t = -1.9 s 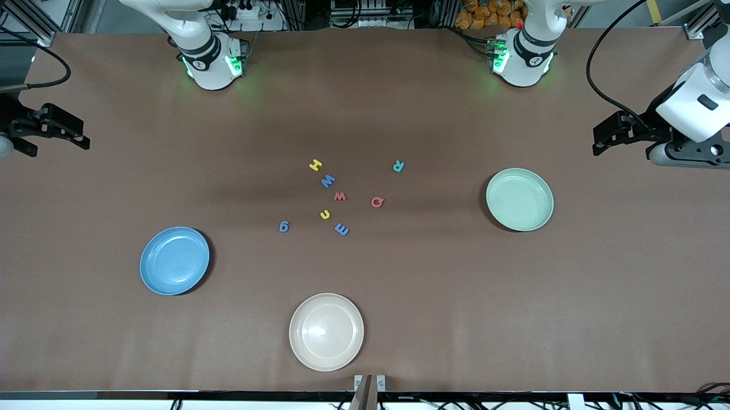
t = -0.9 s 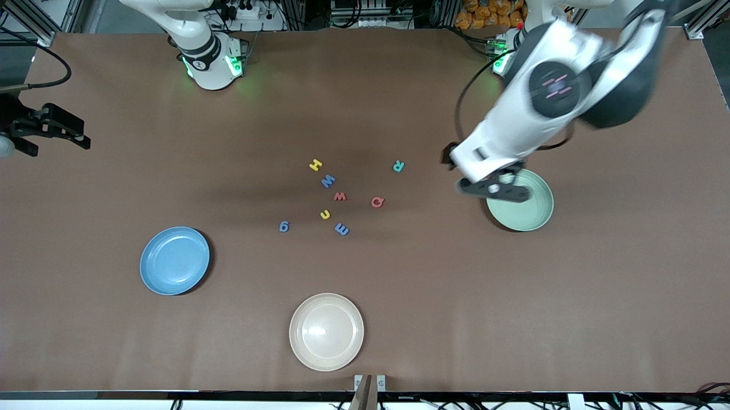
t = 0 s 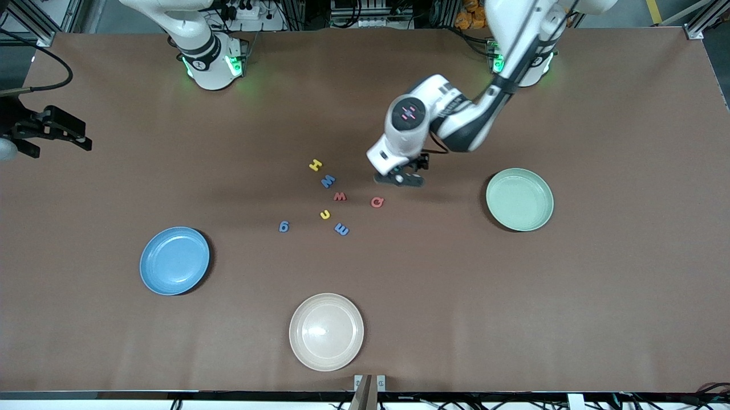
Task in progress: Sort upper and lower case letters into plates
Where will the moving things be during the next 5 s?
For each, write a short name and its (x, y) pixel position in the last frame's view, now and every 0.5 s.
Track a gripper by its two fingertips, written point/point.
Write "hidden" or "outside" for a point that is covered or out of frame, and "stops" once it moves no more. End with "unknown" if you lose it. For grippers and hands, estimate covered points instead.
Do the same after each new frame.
robot's left gripper: (384, 165)/(414, 169) (382, 160)/(406, 172) (392, 168)/(413, 184) (387, 164)/(410, 179) (385, 162)/(408, 175) (386, 165)/(400, 172) (389, 166)/(398, 170) (405, 171)/(413, 175) (488, 183)/(495, 189) (525, 189)/(531, 196) (514, 184)/(528, 200)
robot's right gripper: (43, 153)/(90, 147) (45, 155)/(92, 148) (45, 155)/(92, 148) (47, 155)/(94, 148) (47, 155)/(94, 148) (52, 155)/(99, 147) (67, 159)/(112, 150) (130, 187)/(169, 176) (204, 195)/(240, 187) (243, 191)/(276, 190) (275, 202)/(305, 204)

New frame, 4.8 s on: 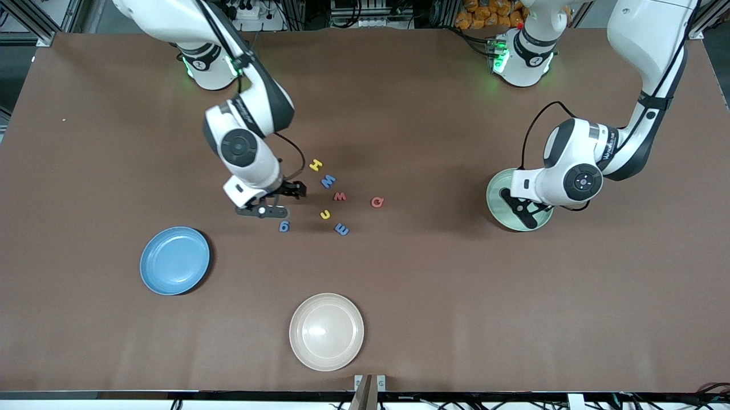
blue lowercase letter g: (284, 227) hidden hidden (284, 227) (284, 227) (282, 228) (268, 233) (228, 243) (188, 251) stops
robot's left gripper: (518, 187)/(526, 196) (491, 183)/(515, 202) (454, 191)/(482, 208) (423, 199)/(454, 211) (396, 203)/(429, 212) (388, 206)/(421, 213) (373, 210)/(406, 213) (345, 193)/(375, 183) (339, 184)/(358, 163) (328, 190)/(344, 169) (322, 192)/(342, 173)
robot's right gripper: (265, 194)/(296, 196) (277, 210)/(305, 212) (274, 217)/(302, 219) (274, 218)/(302, 219) (272, 219)/(300, 221) (279, 224)/(290, 224) (269, 230)/(277, 231) (224, 238)/(232, 239) (174, 246)/(185, 245) (164, 246)/(195, 244) (166, 245)/(198, 243)

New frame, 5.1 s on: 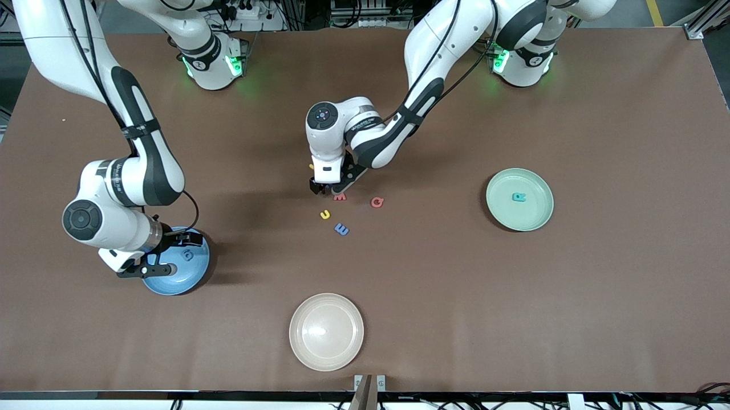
robot's left gripper: (322, 191)/(342, 173) (319, 188)/(338, 173) (322, 186)/(332, 178) (333, 190)/(343, 182) (378, 193)/(390, 187) (432, 193)/(447, 192) (484, 194)/(499, 195) (504, 183)/(518, 185) (500, 180)/(519, 183) (486, 186)/(516, 188) (453, 186)/(484, 185)
robot's right gripper: (167, 245)/(198, 243) (167, 245)/(198, 243) (167, 245)/(198, 243) (172, 245)/(203, 243) (229, 237)/(261, 234) (301, 217)/(331, 209) (305, 217)/(332, 208) (306, 221)/(333, 211) (307, 222)/(333, 211) (307, 222)/(333, 211) (315, 220)/(331, 214)

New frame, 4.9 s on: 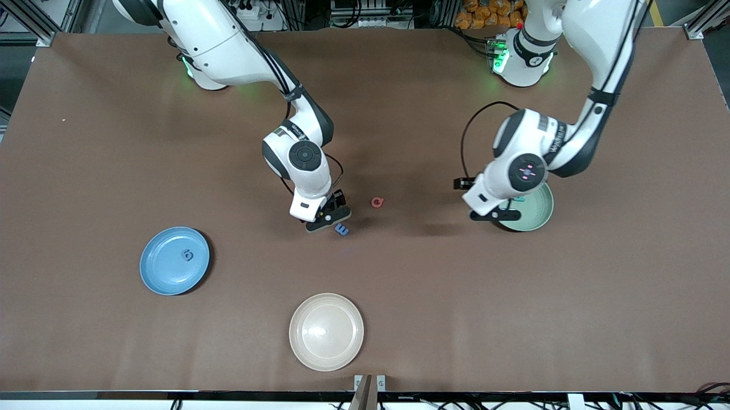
robot's left gripper: (460, 187)/(491, 186) (442, 189)/(473, 186) (390, 192)/(419, 183) (354, 196)/(378, 179) (324, 182)/(342, 162) (311, 182)/(328, 162) (308, 176)/(325, 158) (311, 170)/(320, 161) (313, 170)/(320, 162) (330, 178)/(337, 170) (348, 180)/(357, 172)
robot's right gripper: (313, 221)/(333, 212) (320, 220)/(327, 217) (295, 236)/(303, 234) (233, 258)/(242, 257) (200, 255)/(208, 254) (156, 256)/(170, 253) (151, 257)/(182, 251) (156, 256)/(187, 250) (160, 255)/(191, 249) (183, 252)/(215, 247) (227, 250)/(258, 241)

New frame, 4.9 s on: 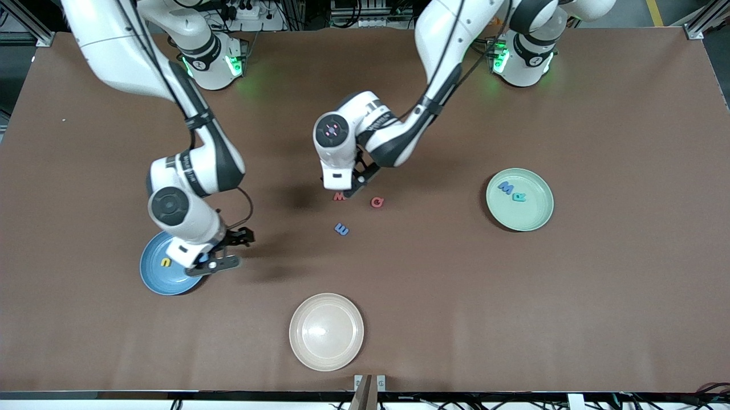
robot's left gripper: (340, 178)/(348, 170) (392, 182)/(403, 177) (461, 189)/(474, 187) (520, 192)/(532, 194) (512, 185)/(523, 187) (513, 179)/(524, 181) (520, 181)/(533, 183) (511, 183)/(539, 189) (499, 188)/(530, 192) (476, 190)/(508, 195) (422, 194)/(455, 197)
robot's right gripper: (215, 251)/(247, 243) (258, 243)/(287, 227) (327, 214)/(347, 193) (342, 208)/(349, 182) (338, 214)/(340, 187) (334, 218)/(337, 192) (336, 214)/(339, 188) (337, 212)/(340, 187) (342, 203)/(343, 192) (330, 216)/(331, 208) (251, 254)/(257, 246)

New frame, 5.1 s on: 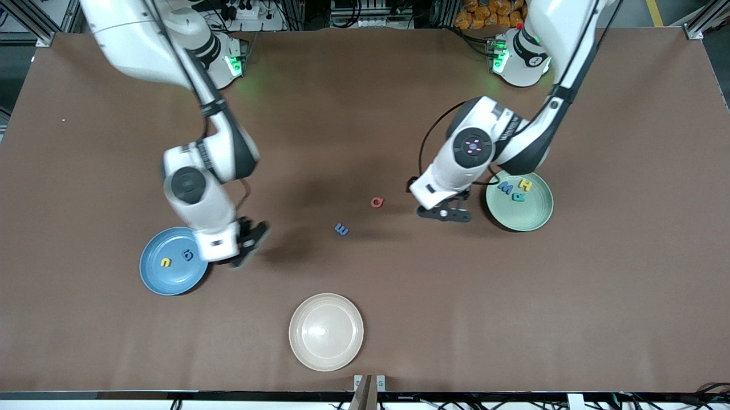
robot's left gripper: (414, 195)/(446, 199) (387, 205)/(418, 209) (364, 208)/(393, 215) (359, 203)/(387, 211) (363, 194)/(389, 202) (366, 195)/(389, 204) (368, 198)/(388, 206) (370, 203)/(385, 208) (374, 206)/(384, 209) (384, 205)/(395, 208) (436, 215)/(446, 221)
robot's right gripper: (232, 257)/(238, 249) (161, 256)/(170, 250) (142, 258)/(170, 243) (143, 256)/(174, 241) (149, 254)/(181, 240) (164, 249)/(197, 241) (187, 245)/(220, 246) (196, 244)/(227, 248) (204, 244)/(235, 248) (227, 242)/(259, 237) (270, 234)/(297, 216)

